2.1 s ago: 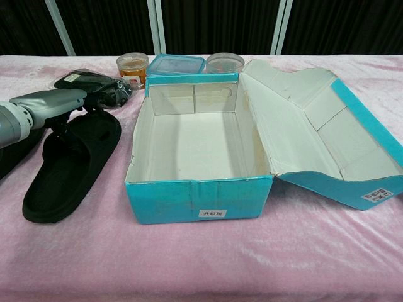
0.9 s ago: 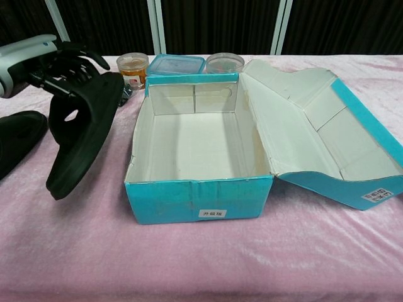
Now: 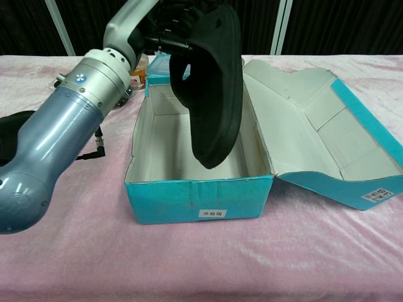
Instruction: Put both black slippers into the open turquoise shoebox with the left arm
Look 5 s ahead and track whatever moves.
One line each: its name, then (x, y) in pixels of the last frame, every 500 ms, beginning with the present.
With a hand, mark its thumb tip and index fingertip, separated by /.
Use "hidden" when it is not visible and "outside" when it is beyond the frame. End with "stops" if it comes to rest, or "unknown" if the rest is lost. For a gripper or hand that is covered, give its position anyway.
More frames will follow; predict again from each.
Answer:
black slipper: (211, 85) (225, 89) (225, 93) (229, 116) (226, 124) (218, 123) (218, 126) (225, 138) (223, 136) stops
turquoise shoebox: (253, 144) (253, 144) (253, 144) (254, 146) (254, 145) (247, 135) (248, 136) (256, 143) (254, 141) stops
five-fingered robot hand: (198, 50)/(214, 5) (214, 59)/(229, 9) (213, 66)/(229, 14) (218, 101)/(232, 50) (215, 111)/(232, 66) (207, 120)/(225, 57) (198, 131)/(224, 71) (200, 140)/(229, 82) (198, 130)/(221, 67) (169, 104)/(191, 26) outside

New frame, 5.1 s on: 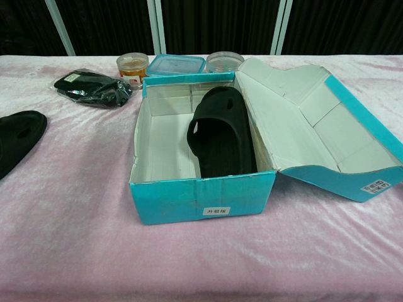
black slipper: (5, 151) (5, 151) (5, 152) (4, 158) (7, 142) (38, 73) (113, 55) (155, 75) (159, 104) (163, 118) (169, 122)
five-fingered robot hand: outside outside (0, 143)/(18, 100) (0, 151)/(34, 114) (3, 127)/(40, 95) (23, 42)/(54, 18) (98, 27)/(120, 0) (143, 60)/(159, 11) (148, 97)/(162, 38) (153, 116)/(168, 61) (155, 120)/(168, 59)

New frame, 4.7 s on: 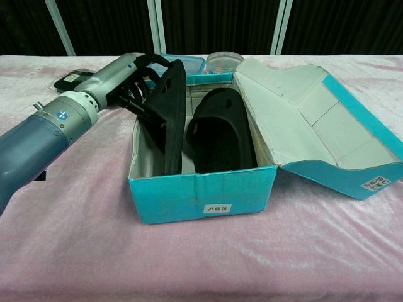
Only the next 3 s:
black slipper: (166, 121) (172, 122) (176, 123) (176, 123) (176, 123) (168, 126) (170, 127)
five-fingered robot hand: (157, 121)/(172, 66) (154, 119)/(166, 54) (139, 110)/(150, 37) (144, 56)/(155, 28) (173, 67)/(182, 52) (175, 89)/(181, 75) (154, 57)/(154, 39)

